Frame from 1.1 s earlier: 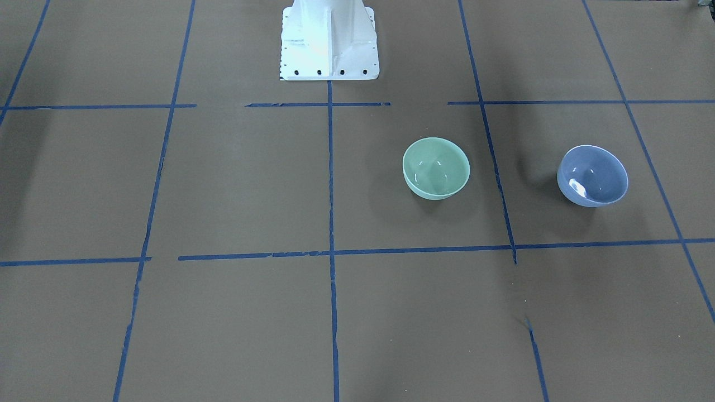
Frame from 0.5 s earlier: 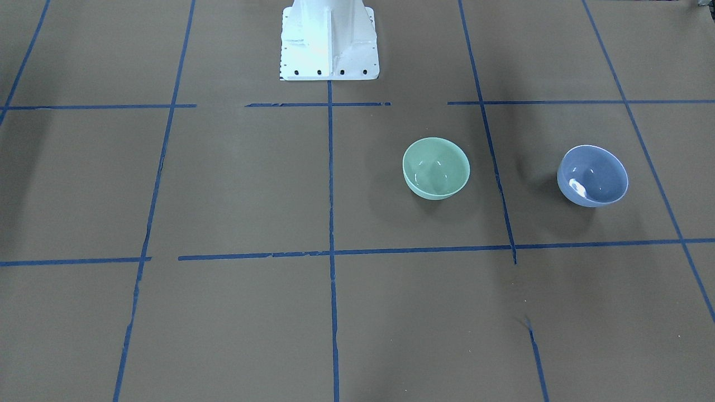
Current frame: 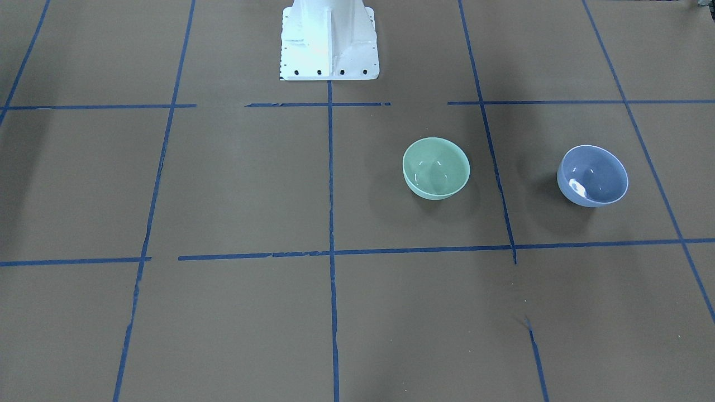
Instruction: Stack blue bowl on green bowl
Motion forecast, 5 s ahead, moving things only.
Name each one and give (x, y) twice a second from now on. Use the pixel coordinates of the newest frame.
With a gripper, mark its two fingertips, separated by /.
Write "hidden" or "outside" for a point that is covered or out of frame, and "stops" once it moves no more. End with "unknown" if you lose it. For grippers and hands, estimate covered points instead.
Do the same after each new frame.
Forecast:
blue bowl: (592, 175) (592, 175) (592, 175) (591, 175) (583, 171) (557, 159) (532, 147) (505, 146) (477, 153) (448, 161) (442, 162)
robot's left gripper: outside (694, 152)/(657, 153) (651, 167)/(619, 170) (627, 172)/(609, 173) (612, 169)/(610, 169) (597, 142)/(595, 142) (567, 133)/(566, 133) (500, 152)/(499, 153) (470, 154)/(468, 155) (472, 154)/(471, 154) (465, 151)/(463, 151)

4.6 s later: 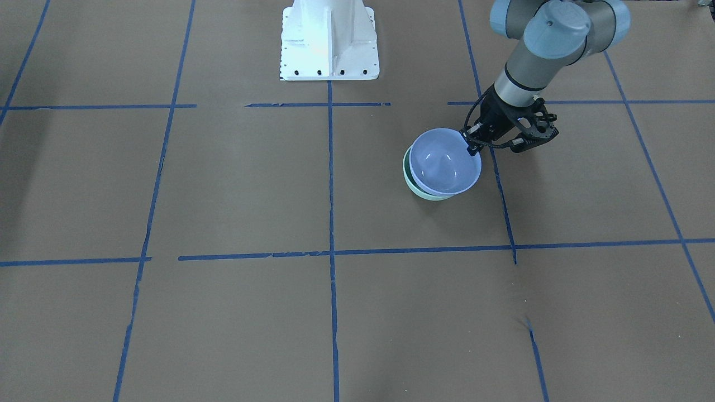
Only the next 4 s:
robot's left gripper: (472, 153)/(470, 154) (464, 151)/(463, 151) (468, 151)/(461, 154) (487, 143)/(458, 151) (600, 157)/(562, 159) outside/(703, 135) outside outside outside

